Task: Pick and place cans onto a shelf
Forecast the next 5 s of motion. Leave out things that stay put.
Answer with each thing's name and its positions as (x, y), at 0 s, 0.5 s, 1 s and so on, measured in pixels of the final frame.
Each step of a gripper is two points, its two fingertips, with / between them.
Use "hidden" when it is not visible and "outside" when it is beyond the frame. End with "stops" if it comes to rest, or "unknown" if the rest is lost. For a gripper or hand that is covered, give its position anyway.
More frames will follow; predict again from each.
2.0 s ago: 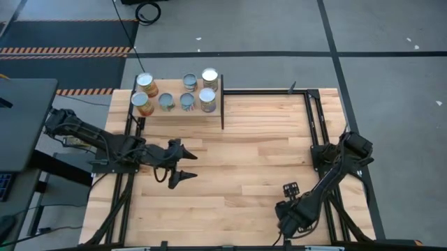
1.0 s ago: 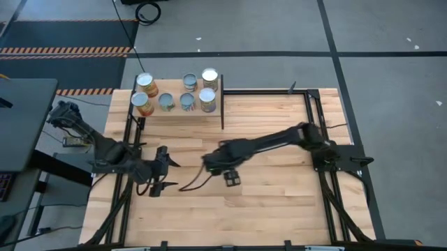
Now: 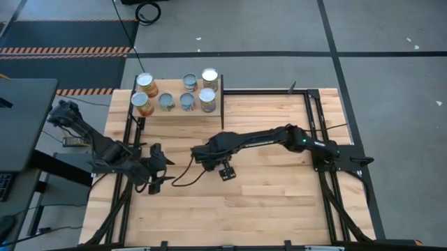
small can with red and blue label: hidden (212, 163) (212, 163) (212, 163) (212, 163) (204, 149) (173, 91) hidden hidden hidden (168, 81)
robot's left gripper: (175, 165)/(175, 178) (183, 159)/(185, 175) (203, 155)/(205, 172) (213, 154)/(213, 172) (213, 156)/(213, 170) (207, 142)/(208, 156) (171, 85)/(179, 97) (167, 68)/(175, 77) (166, 72)/(174, 81) (166, 76)/(174, 84) (168, 78)/(175, 86)
robot's right gripper: (223, 171)/(218, 154) (240, 156)/(239, 136) (254, 149)/(255, 130) (257, 150)/(257, 132) (256, 151)/(256, 133) (253, 151)/(254, 133) stops

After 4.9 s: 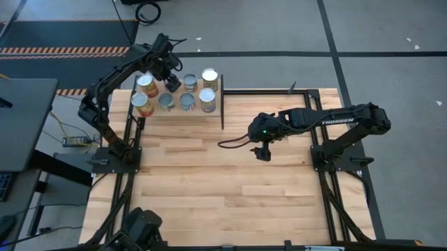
robot's left gripper: (167, 77)/(175, 85) (166, 80)/(174, 88) (166, 80)/(174, 89) (166, 80)/(173, 88) (164, 78)/(173, 89) (162, 75)/(172, 87) (183, 97)/(184, 112) (190, 137)/(187, 150) (190, 143)/(187, 156) (175, 146)/(172, 159) (174, 145)/(171, 158)
robot's right gripper: (250, 151)/(252, 133) (250, 151)/(252, 133) (250, 151)/(252, 134) (250, 152)/(252, 134) (250, 152)/(252, 134) (249, 152)/(250, 134) (226, 139)/(225, 123) (240, 133)/(240, 125) (250, 134)/(250, 127) (272, 131)/(272, 124) (282, 139)/(281, 132)

